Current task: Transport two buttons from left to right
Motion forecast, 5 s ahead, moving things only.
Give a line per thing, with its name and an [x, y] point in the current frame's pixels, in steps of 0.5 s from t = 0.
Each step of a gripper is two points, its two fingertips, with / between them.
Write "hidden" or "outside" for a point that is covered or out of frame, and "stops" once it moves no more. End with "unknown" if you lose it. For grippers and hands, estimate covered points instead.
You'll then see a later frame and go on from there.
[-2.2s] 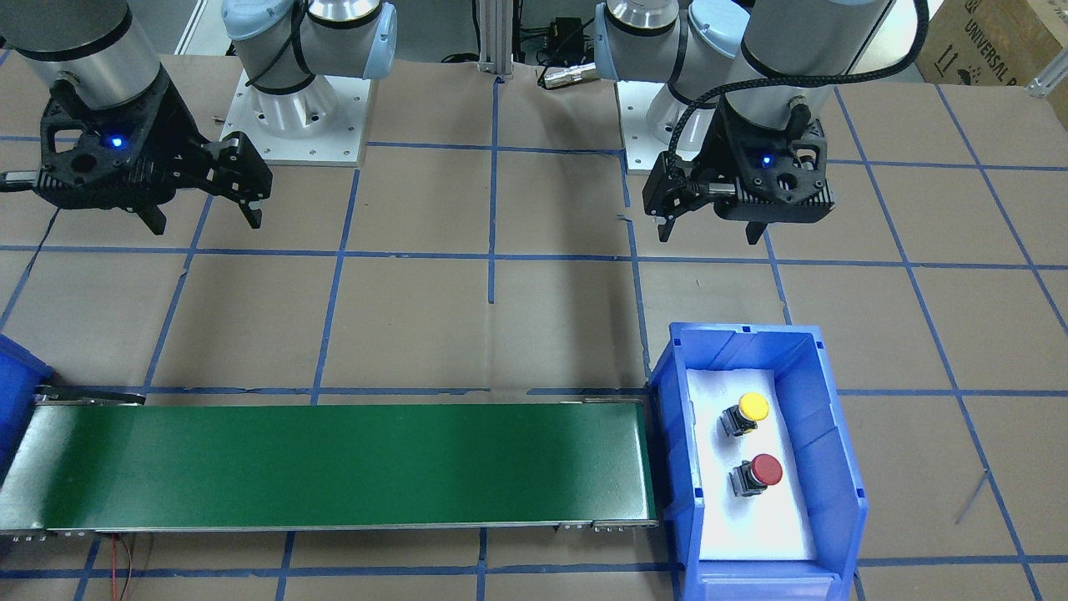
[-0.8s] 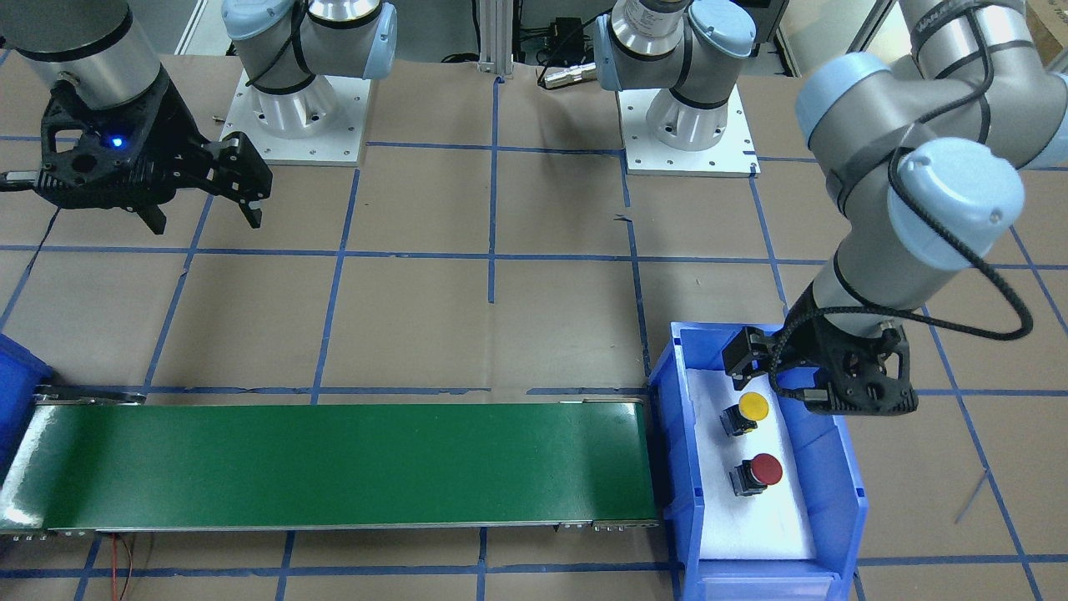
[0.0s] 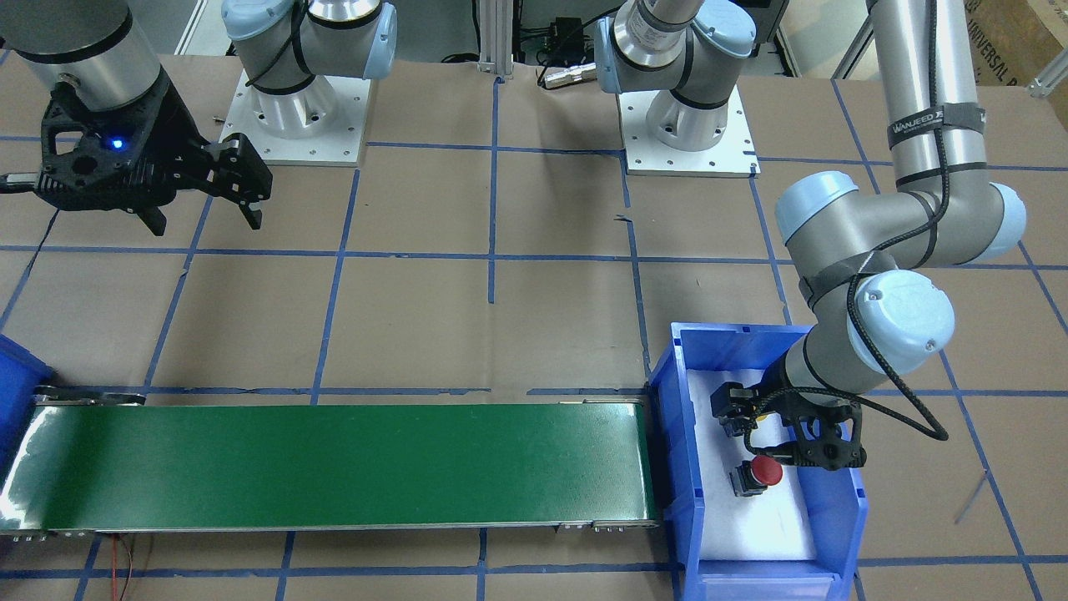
yellow push button: [746, 414] [746, 414] [759, 408] [771, 401] [676, 398] [655, 411] [640, 426] [625, 437] [611, 436] [600, 436] [591, 436]
robot's left gripper: [780, 417]/[723, 416] [767, 415]/[730, 414] [778, 415]/[749, 415] [793, 395]/[758, 395] [682, 399]/[648, 398] [651, 426]/[619, 425] [648, 434]/[617, 431] [661, 430]/[608, 425] [702, 348]/[624, 341] [741, 249]/[663, 244] [738, 234]/[662, 230]

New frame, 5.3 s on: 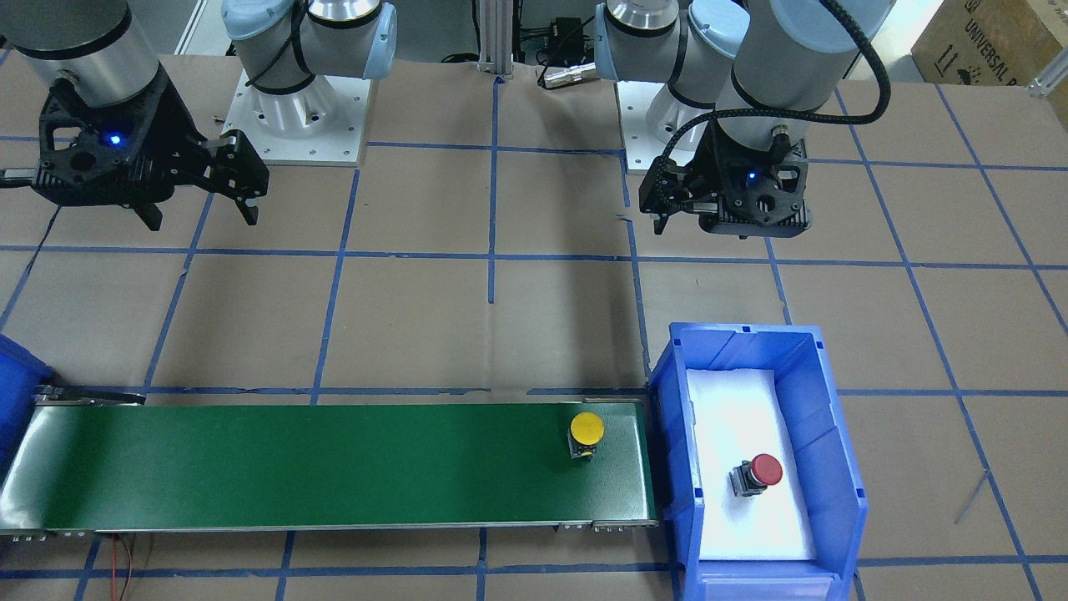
yellow push button: [586, 436] [577, 436] [568, 436] [555, 437] [543, 437] [532, 437] [522, 437] [511, 437] [501, 437] [491, 437] [482, 437]
red push button: [758, 476] [758, 476] [758, 476] [758, 476] [758, 476] [758, 476] [758, 476] [762, 476] [784, 449] [794, 414] [779, 366]
robot's left gripper: [737, 233]/[661, 229] [736, 232]/[660, 228] [749, 250]/[672, 247] [839, 341]/[759, 339] [844, 410]/[770, 407] [805, 453]/[740, 449] [794, 464]/[734, 460] [782, 471]/[742, 468] [779, 471]/[753, 469] [821, 390]/[791, 388] [820, 285]/[788, 283]

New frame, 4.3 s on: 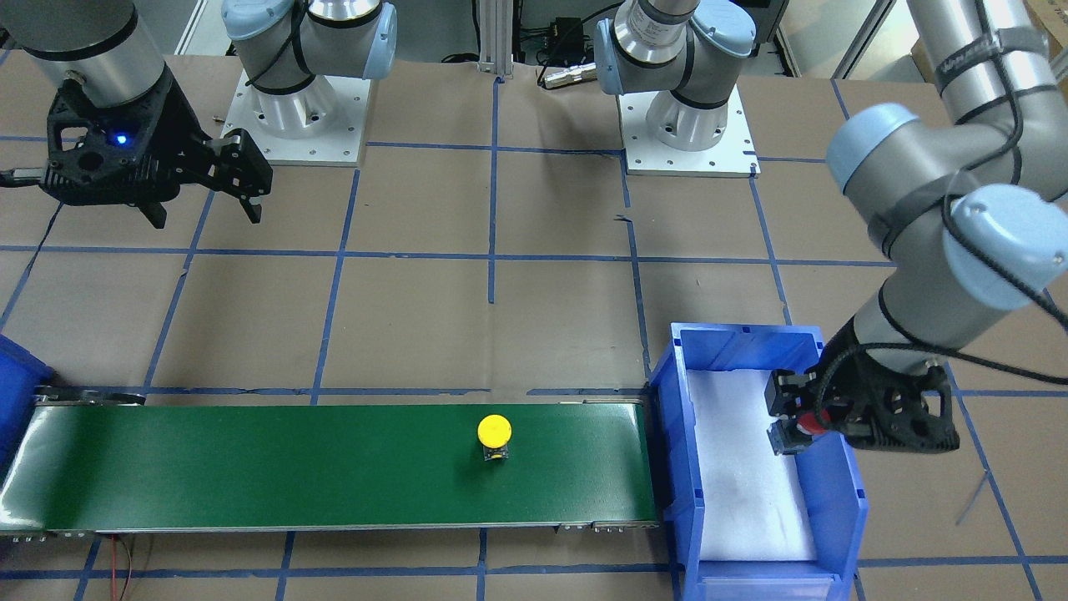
yellow push button: [494, 437] [485, 437] [476, 437] [467, 437] [455, 437] [444, 437] [435, 437] [426, 437] [416, 438] [406, 439] [396, 439]
red push button: [799, 429] [784, 381] [769, 333] [753, 286] [667, 342] [644, 419] [631, 433] [620, 436] [609, 435] [597, 435] [586, 434]
robot's left gripper: [807, 431]/[778, 429] [824, 301]/[792, 299] [818, 276]/[787, 274] [768, 286]/[737, 284] [677, 336]/[646, 334] [659, 416]/[629, 415] [635, 423]/[608, 421] [629, 427]/[603, 426] [641, 427]/[596, 424] [680, 342]/[606, 337] [697, 230]/[620, 223]

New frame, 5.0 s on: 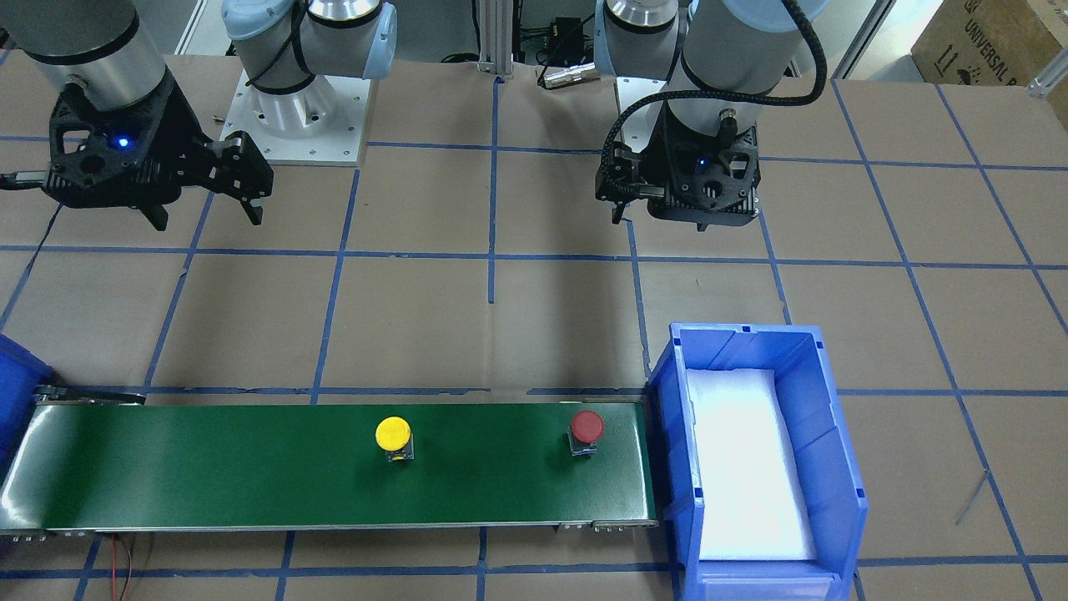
yellow push button: [395, 439] [385, 439] [375, 439] [364, 439] [355, 439] [343, 440] [331, 441] [320, 441] [310, 441] [298, 441] [286, 441]
red push button: [586, 434] [576, 434] [566, 434] [556, 434] [547, 434] [536, 434] [524, 434] [514, 435] [503, 435] [492, 436] [479, 436]
robot's left gripper: [697, 228]/[620, 221] [726, 216]/[648, 214] [747, 213]/[669, 214] [746, 212]/[668, 212] [731, 215]/[654, 214] [712, 216]/[635, 214] stops

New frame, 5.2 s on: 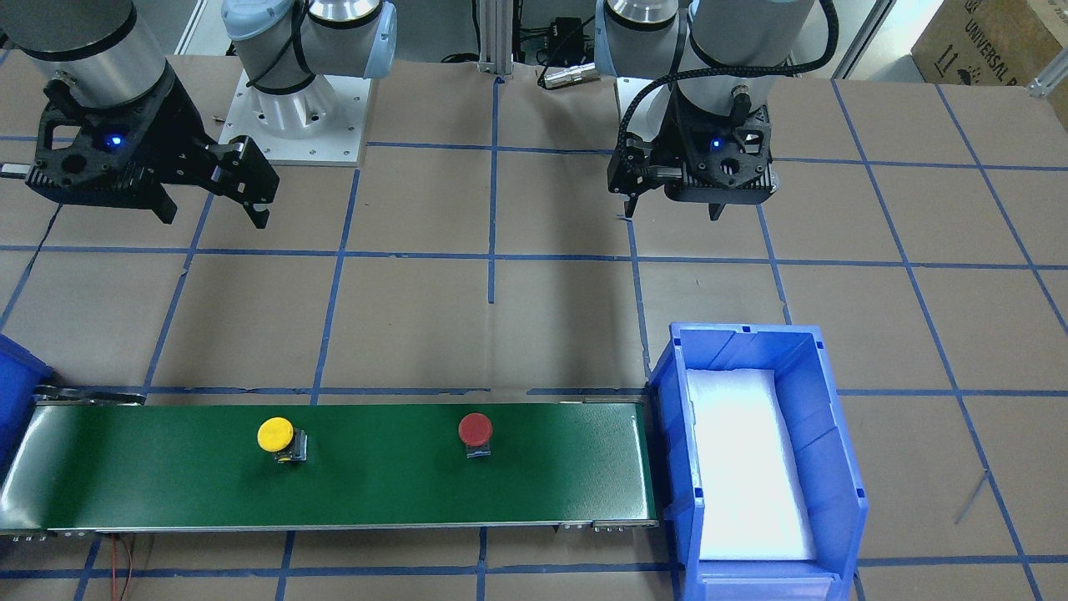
yellow push button: [282, 441] [270, 441] [259, 441] [248, 441] [238, 441] [225, 441] [214, 441] [203, 441] hidden hidden hidden
red push button: [476, 436] [464, 436] [453, 436] [443, 436] [433, 436] [422, 436] [410, 436] [398, 436] [387, 436] [376, 437] [365, 437]
robot's right gripper: [261, 222]/[176, 216] [264, 226]/[180, 220] [249, 267]/[165, 265] [232, 373]/[149, 376] [231, 432]/[153, 436] [230, 435]/[151, 439] [233, 434]/[155, 439] [233, 439]/[165, 444] [185, 448]/[154, 450] outside outside

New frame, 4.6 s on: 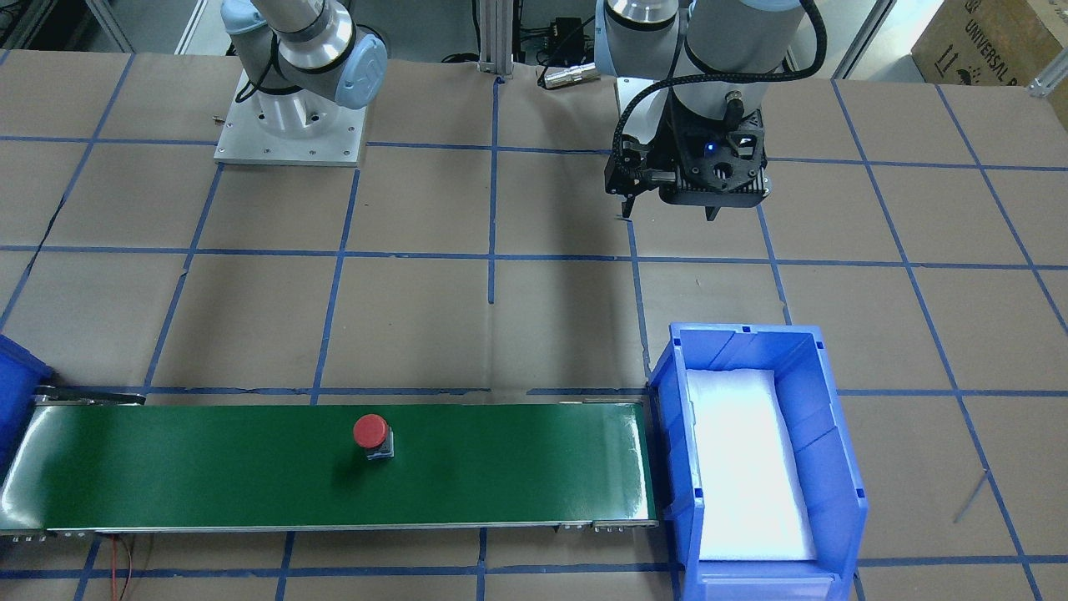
red push button: [374, 437] [362, 437] [350, 437] [339, 437] [326, 437] [314, 437] [301, 437] [288, 437] [276, 437] [264, 437] [251, 437]
robot's right gripper: outside outside outside outside outside outside outside [120, 339]/[38, 337] [155, 366]/[77, 374] [160, 376]/[84, 385] [155, 386]/[79, 390]

